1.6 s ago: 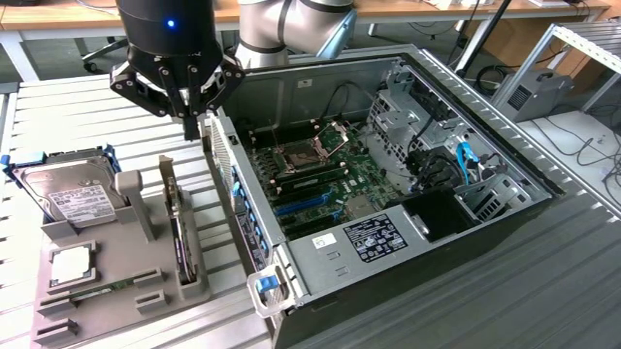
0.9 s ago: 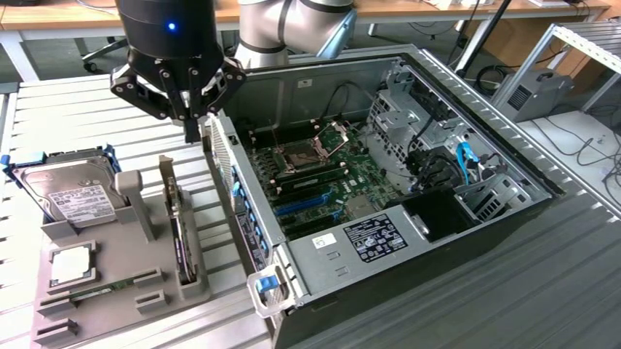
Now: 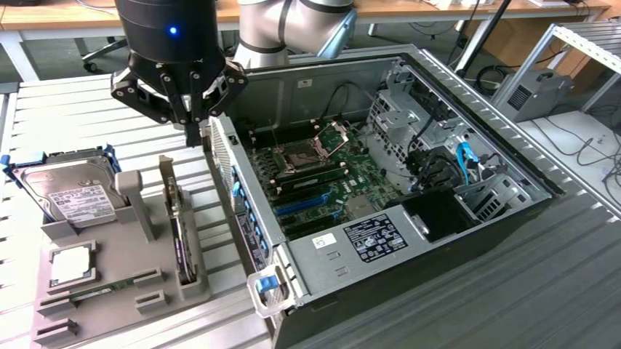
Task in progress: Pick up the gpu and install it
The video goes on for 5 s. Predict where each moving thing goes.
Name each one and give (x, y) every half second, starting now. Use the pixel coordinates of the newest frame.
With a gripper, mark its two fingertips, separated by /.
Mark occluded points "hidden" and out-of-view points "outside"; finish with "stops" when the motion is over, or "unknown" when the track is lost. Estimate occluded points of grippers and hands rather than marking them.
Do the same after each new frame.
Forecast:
gripper: (196, 140)/(195, 140) (196, 142)/(196, 142) (197, 144)/(196, 144) (197, 145)/(197, 145) (198, 147)/(197, 147) (198, 149)/(198, 149) (199, 150)/(198, 150) (199, 152)/(199, 152) (200, 154)/(199, 154) stops

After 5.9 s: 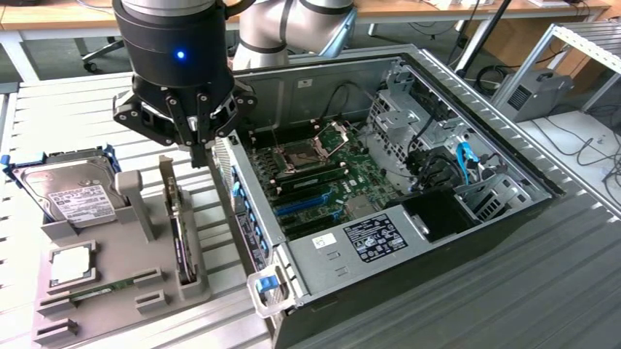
gripper: (202, 161)/(201, 161) (202, 162)/(202, 163) (203, 165)/(202, 165) (203, 166)/(203, 166) (204, 168)/(203, 168) (205, 171)/(204, 171) (205, 172)/(205, 173) (206, 175)/(205, 175) (206, 177)/(206, 177) stops

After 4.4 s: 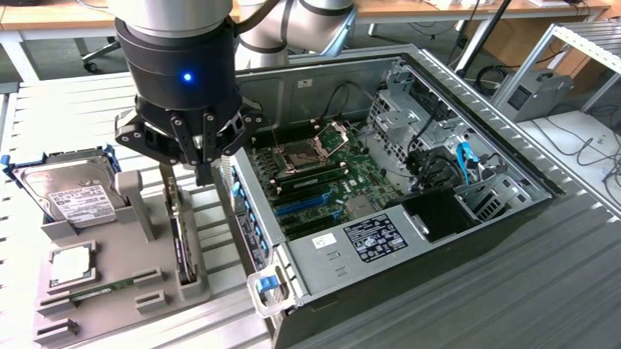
gripper: (207, 178)/(206, 178) (207, 180)/(207, 180) (208, 183)/(208, 183) (209, 185)/(208, 185) (209, 187)/(209, 187) (210, 189)/(210, 190) (211, 192)/(210, 192) (211, 194)/(211, 194) (213, 201)/(213, 201) (202, 206)/(202, 206) (218, 202)/(185, 209)

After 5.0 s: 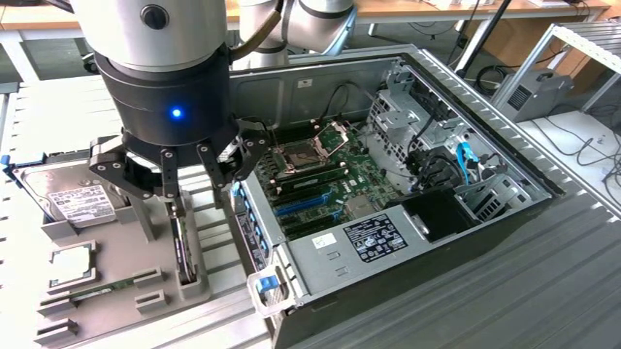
gripper: (218, 202)/(185, 209) (218, 203)/(186, 210) (218, 204)/(186, 212) (218, 206)/(186, 213) (219, 207)/(187, 214) (219, 208)/(187, 216) (219, 210)/(187, 217) stops

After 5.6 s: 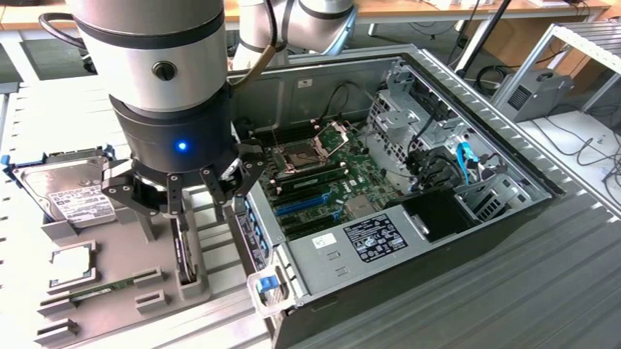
gripper: (219, 216)/(189, 223) (219, 218)/(189, 225) (220, 219)/(189, 226) (220, 220)/(190, 228) (220, 222)/(190, 229) (220, 223)/(190, 230) (219, 224)/(189, 231) stops

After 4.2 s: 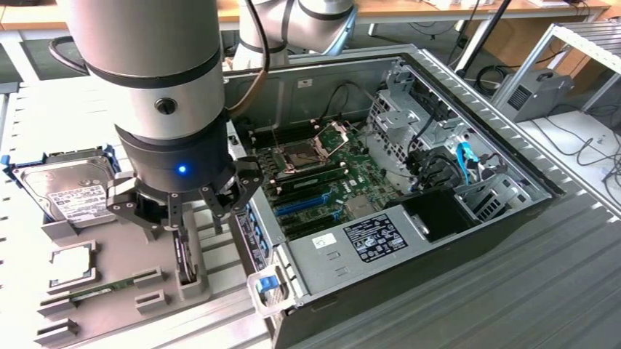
gripper: (218, 227)/(189, 234) (218, 228)/(188, 235) (218, 229)/(188, 237) (218, 230)/(188, 238) (217, 232)/(188, 239) (217, 232)/(188, 240) (216, 234)/(187, 241) (215, 235)/(186, 242) (213, 237)/(185, 244) stops

